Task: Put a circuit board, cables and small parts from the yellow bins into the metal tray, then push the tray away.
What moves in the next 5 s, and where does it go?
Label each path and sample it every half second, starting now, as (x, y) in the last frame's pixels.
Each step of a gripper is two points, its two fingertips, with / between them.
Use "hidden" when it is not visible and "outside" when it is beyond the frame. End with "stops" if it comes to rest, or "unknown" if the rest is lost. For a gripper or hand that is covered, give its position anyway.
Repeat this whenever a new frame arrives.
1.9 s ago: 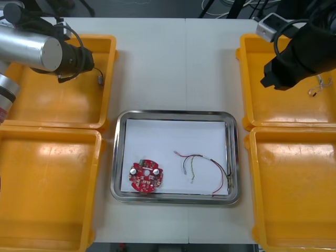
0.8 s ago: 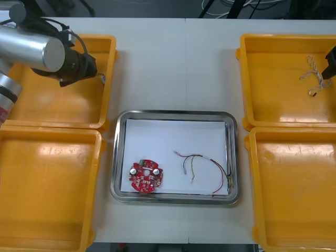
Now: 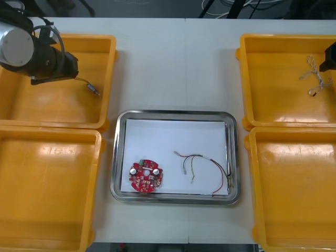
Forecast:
small silver motor with black lead: (91, 87) (77, 93) (63, 100) stops
white twisted cable: (316, 78) (316, 78) (316, 78) (316, 78) (316, 79) (315, 79) (314, 79) (311, 78) (306, 77) (301, 77) (295, 79)
robot's left gripper: (73, 76)/(72, 76) (55, 85)/(54, 85) (45, 87)/(44, 87) (53, 87)/(37, 85) (53, 83)/(38, 83) (54, 85)/(39, 85) (62, 93)/(47, 93) (74, 100)/(60, 100) (76, 108)/(62, 107) (75, 107)/(60, 106) (70, 105)/(66, 105)
robot's right gripper: (320, 71)/outside (316, 80)/(334, 82) (314, 85)/(331, 88) (307, 90)/(322, 94) (303, 91)/(318, 95) (306, 92)/(315, 95) (308, 95)/(309, 95) (305, 93)/(305, 93) (301, 90)/(301, 90) (297, 88)/(297, 88) (291, 94)/(291, 94)

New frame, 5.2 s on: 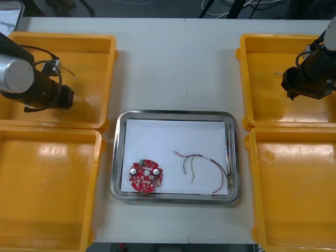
small silver motor with black lead: (64, 100) (54, 99) (54, 96) (74, 95) (101, 97) (122, 110) hidden hidden (138, 134) hidden (138, 134)
white twisted cable: (293, 80) (290, 83) (289, 84) (289, 84) (289, 84) (289, 84) (289, 84) (289, 84) (290, 84) (298, 83) (315, 83)
robot's left gripper: (70, 105)/(66, 105) (62, 107)/(58, 107) (55, 101)/(50, 100) (82, 101)/(77, 101) (106, 101)/(101, 101) (130, 115)/(125, 115) (138, 129)/(133, 128) (141, 138)/(136, 138) (143, 139)/(136, 138) (147, 141)/(131, 139) (148, 131)/(131, 130)
robot's right gripper: (289, 97)/(289, 97) (286, 99)/(293, 100) (285, 94)/(301, 98) (286, 90)/(302, 95) (284, 85)/(300, 87) (284, 90)/(299, 91) (282, 90)/(297, 90) (283, 89)/(297, 90) (289, 89)/(290, 89) (297, 86)/(297, 86) (317, 79)/(318, 79)

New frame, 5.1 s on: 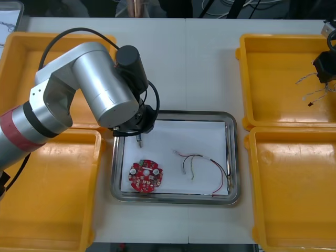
small silver motor with black lead: (55, 69) hidden (55, 69) (55, 69) (55, 69) (55, 69) (55, 69) (55, 69) (55, 70) (53, 73) (51, 76)
white twisted cable: (319, 83) (319, 83) (290, 90) (253, 118) (224, 135) (207, 139) (198, 141) stops
robot's left gripper: (146, 128)/(129, 127) (125, 102)/(107, 105) (92, 80)/(74, 87) (62, 67)/(46, 77) (50, 62)/(37, 73) (40, 56)/(29, 68) (48, 56)/(39, 68) (55, 65)/(46, 76) (56, 66)/(47, 76) (54, 70)/(51, 73) (54, 74)/(50, 77)
robot's right gripper: (321, 82)/(322, 82) (326, 83)/(326, 83) (294, 84)/(294, 84) (254, 117)/(255, 117) (226, 134)/(226, 133) (204, 137)/(204, 137) (200, 136)/(200, 136) (201, 140)/(201, 139) (202, 146)/(204, 130) (208, 140)/(210, 124) (214, 117)/(218, 101)

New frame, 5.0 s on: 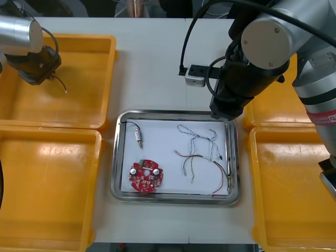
small silver motor with black lead: (51, 76) (52, 69) (67, 58) (104, 66) (131, 89) (146, 112) (158, 134) (158, 144) stops
robot's left gripper: (54, 74)/(50, 77) (54, 66)/(50, 69) (64, 52)/(59, 55) (107, 57)/(101, 60) (148, 89)/(141, 91) (161, 116)/(155, 117) (164, 131)/(158, 131) (163, 141)/(158, 141) (168, 141)/(152, 142) (163, 138)/(146, 138) (142, 118)/(124, 121)
robot's right gripper: (214, 117)/(218, 101) (221, 100)/(233, 86) (265, 101)/(279, 88) (307, 110)/(325, 102) (334, 139)/outside outside (326, 141)/outside (324, 139)/outside (324, 139)/outside (324, 139)/outside (321, 139)/outside

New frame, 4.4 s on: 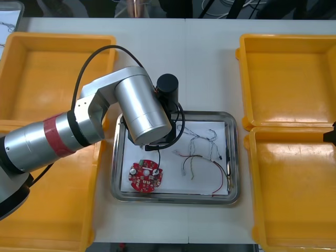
robot's left gripper: (166, 139)/(149, 140) (149, 121)/(131, 124) (113, 99)/(93, 104) (78, 99)/(59, 104) (48, 110)/(28, 113) (33, 126)/(12, 129) (24, 132)/(2, 136) (25, 134)/(4, 136) (25, 137)/(4, 139) stops
robot's right gripper: (324, 139)/outside (322, 139)/outside (302, 141)/(322, 136) (262, 141)/(276, 131) (224, 158)/(234, 142) (197, 168)/(204, 149) (183, 188)/(186, 168) (181, 198)/(183, 179) (183, 204)/(184, 185) (178, 206)/(180, 187) (179, 208)/(180, 189)

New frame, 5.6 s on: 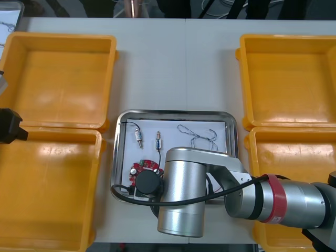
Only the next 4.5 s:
small silver motor with black lead: (138, 134) (140, 131) (140, 127) (136, 124) (135, 117) (135, 107) (137, 92) (140, 78) (142, 68) (142, 59)
small silver motor with black lead: (158, 145) (160, 143) (160, 139) (156, 135) (155, 127) (156, 116) (157, 101) (159, 88) (160, 79) (160, 69)
white twisted cable: (200, 141) (201, 140) (201, 137) (197, 130) (195, 121) hidden hidden hidden hidden (196, 62)
metal tray lined with white paper: (175, 157) (176, 155) (176, 152) (173, 146) (172, 137) (172, 124) (173, 109) (174, 96) (176, 86) (175, 75)
round red circuit board: (146, 176) (146, 173) (146, 169) (144, 165) (144, 157) (146, 144) (146, 127) (146, 113) (148, 103) (148, 92)
red, black and yellow wire harness: (206, 168) (206, 167) (205, 164) (203, 157) (202, 146) (202, 133) (202, 118) (202, 105) (203, 95) (202, 84)
robot's right gripper: (177, 207)/(178, 188) (176, 200)/(176, 194) (173, 199)/(174, 194) (173, 190)/(173, 185) (176, 180)/(176, 175) (177, 167)/(176, 162) (178, 149)/(178, 145) (174, 134)/(174, 130) (177, 123)/(177, 118) (175, 112)/(175, 108)

